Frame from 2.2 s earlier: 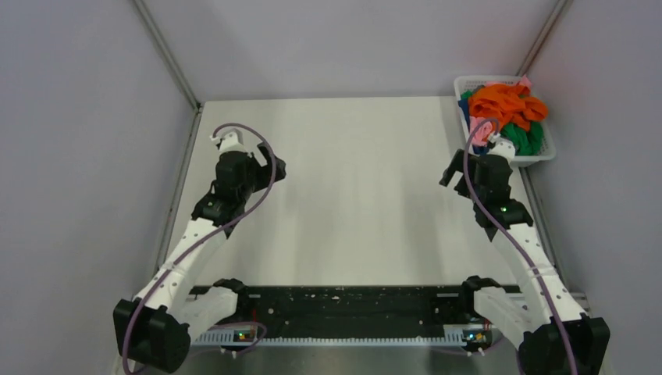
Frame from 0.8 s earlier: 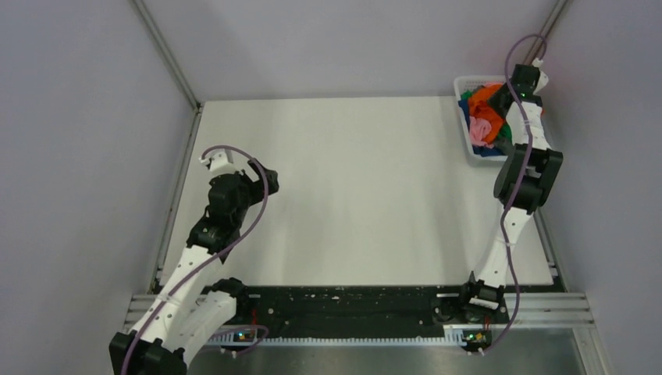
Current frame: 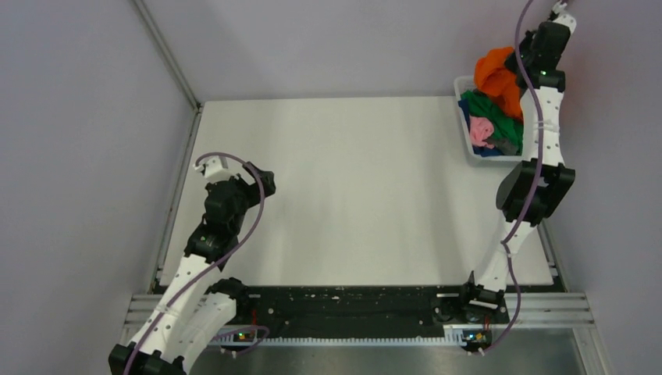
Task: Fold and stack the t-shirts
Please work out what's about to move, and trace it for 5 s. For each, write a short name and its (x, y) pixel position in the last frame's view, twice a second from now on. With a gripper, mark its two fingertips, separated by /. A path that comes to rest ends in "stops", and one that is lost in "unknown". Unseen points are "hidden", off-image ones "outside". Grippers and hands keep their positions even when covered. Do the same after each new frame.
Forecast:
orange t-shirt: (503, 81) (431, 54) (390, 104) (358, 163) (334, 208) (334, 208) (334, 208) (336, 207) (336, 187) (335, 150) (342, 178)
robot's left gripper: (246, 185)/(271, 172) (245, 185)/(270, 172) (225, 195)/(249, 174) (234, 222)/(258, 203) (243, 225)/(266, 209) (249, 227)/(264, 216) (256, 222)/(256, 222) (252, 220)/(252, 220) (237, 190)/(237, 190) (216, 147)/(216, 147) (192, 123)/(192, 123)
robot's right gripper: (508, 57)/(509, 58) (449, 14)/(449, 14) (359, 132)/(369, 126) (397, 183)/(427, 180) (390, 194)/(418, 192) (366, 170)/(392, 167) (347, 162)/(369, 159) (351, 166)/(353, 165) (379, 130)/(379, 130) (457, 69)/(457, 69) (496, 79)/(496, 79)

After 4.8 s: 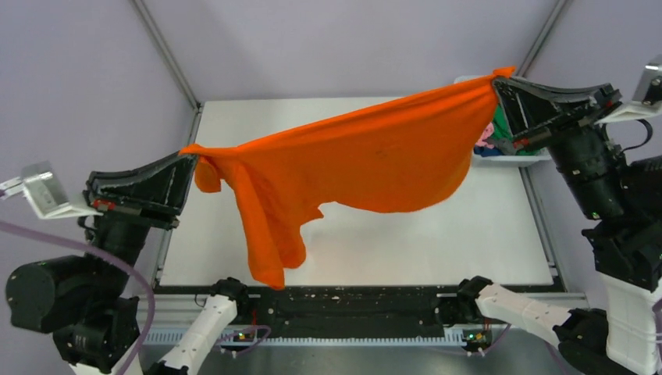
orange t-shirt: (346, 161) (337, 197) (349, 199) (350, 199) (350, 199) (352, 200) (354, 203) (353, 204) (352, 204) (353, 200) (352, 191)
robot's left gripper: (194, 144)/(194, 144) (247, 80)/(247, 80) (284, 129)/(307, 123) (280, 133)/(306, 126) (281, 217)/(305, 207) (279, 249)/(302, 235) (279, 271)/(301, 254) (289, 205)/(313, 193) (290, 164)/(313, 154) (282, 156)/(301, 142) (278, 149)/(297, 134)
robot's right gripper: (495, 74)/(496, 73) (463, 90)/(463, 90) (421, 131)/(435, 133) (410, 145)/(437, 151) (392, 213)/(419, 218) (406, 214)/(433, 222) (418, 212)/(446, 222) (412, 168)/(440, 176) (410, 150)/(436, 157) (410, 138)/(435, 145) (404, 127)/(428, 133)

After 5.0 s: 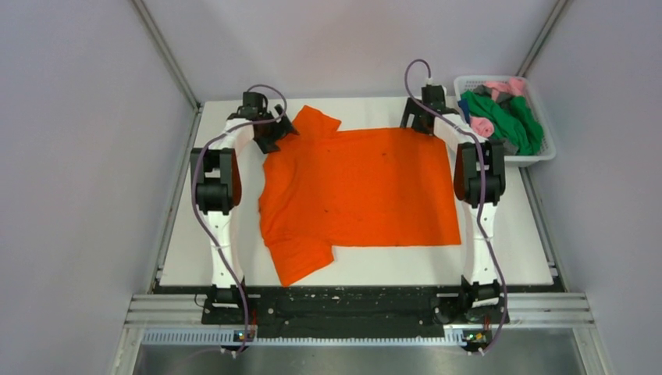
robot's left gripper: (278, 149)/(297, 134) (270, 145)/(291, 130) (279, 212)/(308, 204) (270, 276)/(298, 270) (272, 275)/(288, 269) (284, 268)/(284, 268) (284, 271)/(284, 271) (284, 277)/(284, 277) (287, 282)/(287, 282) (310, 240)/(310, 240) (297, 193)/(297, 193)
robot's right gripper: (404, 127)/(428, 133) (410, 115)/(437, 120) (426, 189)/(454, 198) (429, 181)/(457, 191) (432, 183)/(460, 194) (436, 199)/(463, 214) (442, 230)/(463, 247) (446, 240)/(451, 245) (450, 240)/(450, 241) (441, 225)/(441, 225) (442, 209)/(442, 209)

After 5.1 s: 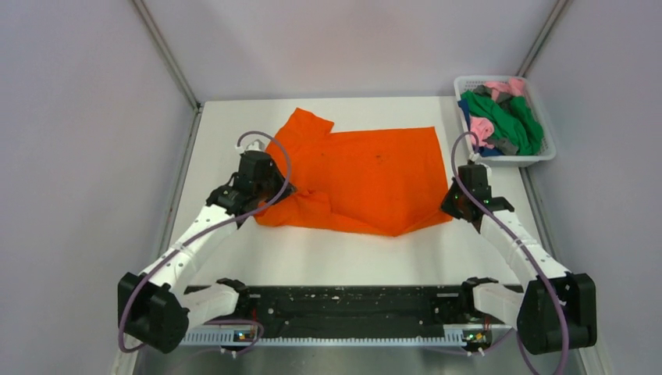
orange t-shirt: (352, 178) (350, 173) (350, 172) (350, 172) (350, 173) (349, 199) (345, 220) stops
robot's left gripper: (294, 188)/(294, 188) (287, 171)/(287, 171) (281, 165)/(288, 161) (279, 165)/(301, 151) (283, 200)/(305, 187) (279, 227)/(299, 212) (270, 252)/(291, 235) (261, 218)/(284, 202) (265, 152)/(291, 143) (274, 145)/(295, 142) (280, 151)/(294, 149)
robot's right gripper: (443, 206)/(444, 206) (446, 193)/(446, 193) (445, 185)/(448, 187) (428, 170)/(454, 183) (403, 190)/(428, 200) (407, 221)/(432, 232) (407, 239)/(431, 252) (415, 215)/(442, 228) (425, 206)/(454, 217) stops

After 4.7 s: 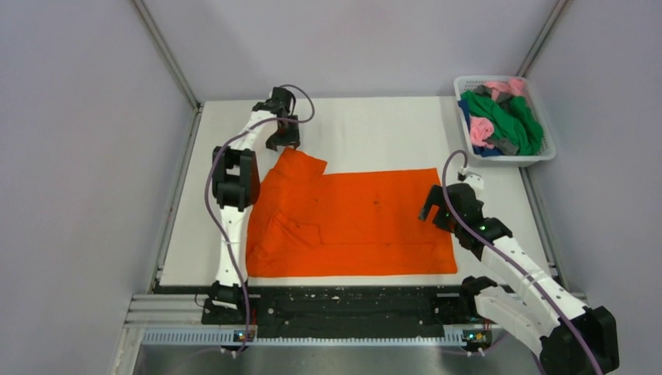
orange t-shirt: (345, 222) (345, 222) (345, 222) (345, 222) (345, 222) (345, 222) (346, 223) (348, 226) (348, 233) (348, 237) (349, 239)
robot's left gripper: (277, 151)/(294, 149) (286, 151)/(294, 151) (289, 151)/(289, 151) (289, 151)/(289, 151) (289, 151)/(289, 151) (289, 153)/(289, 153) (289, 163)/(289, 163) (293, 183)/(293, 183) (282, 205)/(282, 205) (274, 216)/(274, 216) (275, 241)/(275, 241)
robot's right gripper: (423, 210)/(452, 220) (424, 212)/(453, 221) (423, 205)/(452, 214) (423, 159)/(446, 169) (429, 166)/(439, 170) (431, 170)/(434, 171) (423, 168)/(423, 168) (425, 178)/(425, 178) (436, 189)/(436, 189) (444, 190)/(444, 190) (443, 191)/(444, 191)

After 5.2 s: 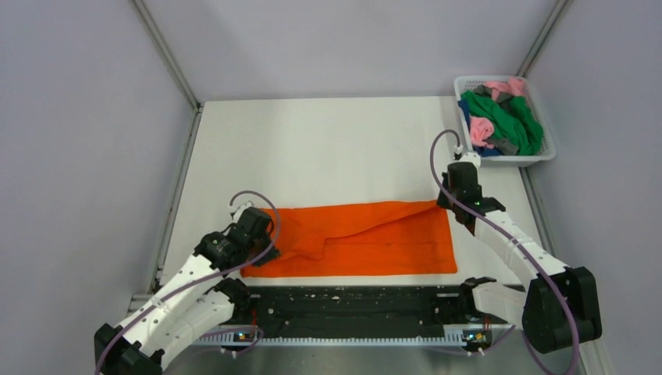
orange t-shirt: (350, 240) (350, 240) (349, 240) (339, 230) (351, 207) (352, 196) (350, 193) (350, 193) (350, 193) (350, 194) (352, 202)
robot's left gripper: (277, 254)/(277, 254) (261, 261)/(287, 246) (270, 238)/(296, 223) (271, 197)/(293, 181) (335, 127)/(350, 111) (363, 118)/(376, 103) (331, 108)/(347, 94) (313, 138)/(336, 129) (302, 258)/(325, 251) (317, 264)/(317, 264) (323, 274)/(323, 274)
robot's right gripper: (443, 195)/(444, 195) (438, 194)/(468, 203) (402, 206)/(427, 211) (396, 219)/(420, 225) (369, 254)/(392, 250) (342, 272)/(360, 261) (343, 255)/(362, 242) (375, 249)/(397, 249) (385, 266)/(398, 267) (387, 268)/(390, 268) (391, 283)/(391, 283)

